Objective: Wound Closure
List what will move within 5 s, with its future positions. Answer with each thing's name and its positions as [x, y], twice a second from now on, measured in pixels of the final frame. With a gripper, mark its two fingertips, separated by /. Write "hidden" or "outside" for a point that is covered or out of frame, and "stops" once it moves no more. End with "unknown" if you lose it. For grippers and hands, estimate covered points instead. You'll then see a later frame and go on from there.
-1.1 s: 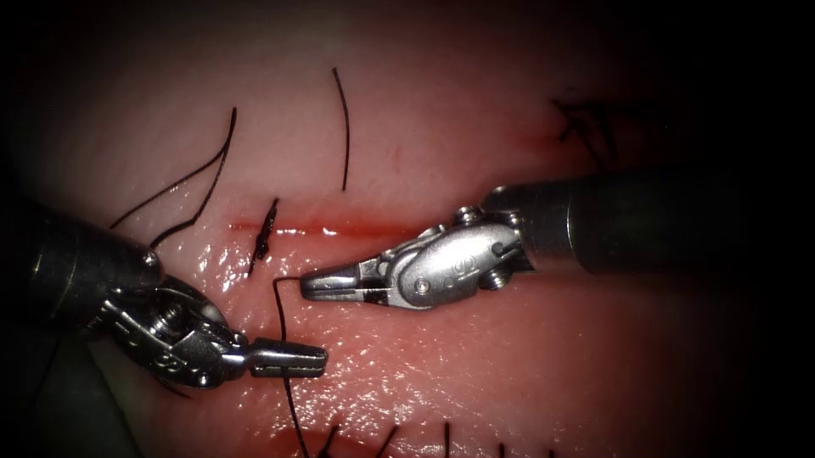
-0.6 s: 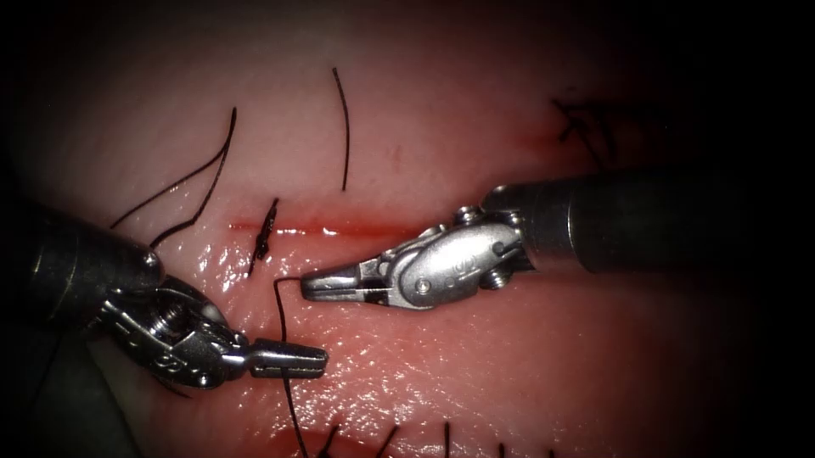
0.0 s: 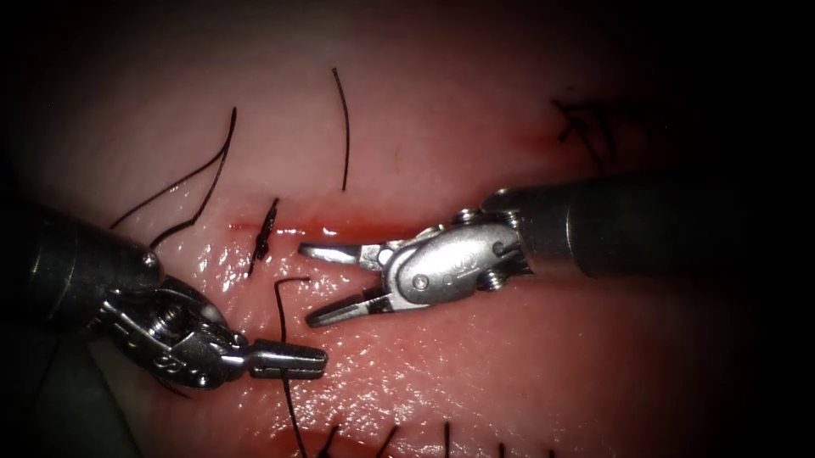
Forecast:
black suture thread: [283, 280] [283, 280] [284, 286] [292, 285] [309, 276] [328, 265] [343, 257] [344, 255] [346, 254] [346, 254] [339, 254]
left gripper: [326, 356]/[323, 373] [326, 356]/[323, 373] [326, 356]/[323, 373] [328, 340]/[316, 386] [349, 335]/[330, 397] [381, 345]/[363, 401] [411, 363]/[394, 411] [433, 401]/[419, 439] [471, 437]/[456, 456] [479, 452]/[470, 456] [453, 456]/[450, 456]
right gripper: [299, 249]/[307, 321] [275, 246]/[281, 319] [252, 276]/[255, 313] [254, 280]/[256, 295] [274, 250]/[275, 264] [295, 214]/[296, 228] [312, 187]/[313, 200] stops

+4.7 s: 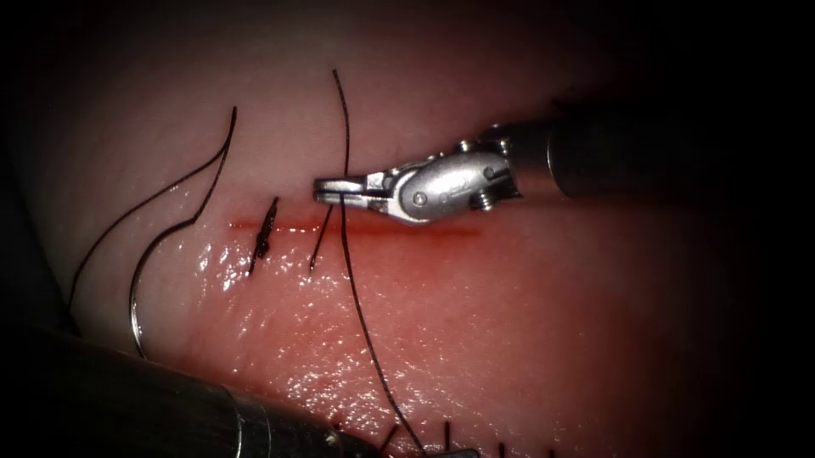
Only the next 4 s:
black suture thread: [346, 254] [335, 254] [315, 254] [285, 255] [247, 250] [225, 241] [221, 237] [224, 236] [228, 235]
left gripper: [479, 455]/[475, 456] [436, 456]/[433, 456] [363, 452]/[361, 456] [274, 419]/[271, 432] [204, 356]/[202, 373] [172, 307]/[169, 325] [154, 283]/[151, 300] [163, 287]/[160, 305] [178, 297]/[175, 315]
right gripper: [315, 184]/[315, 197] [315, 185]/[315, 198] [319, 191]/[319, 204] [324, 211]/[324, 223] [324, 236]/[322, 248] [321, 257]/[320, 269] [327, 264]/[326, 278] [348, 216]/[346, 255] [373, 156]/[370, 225]

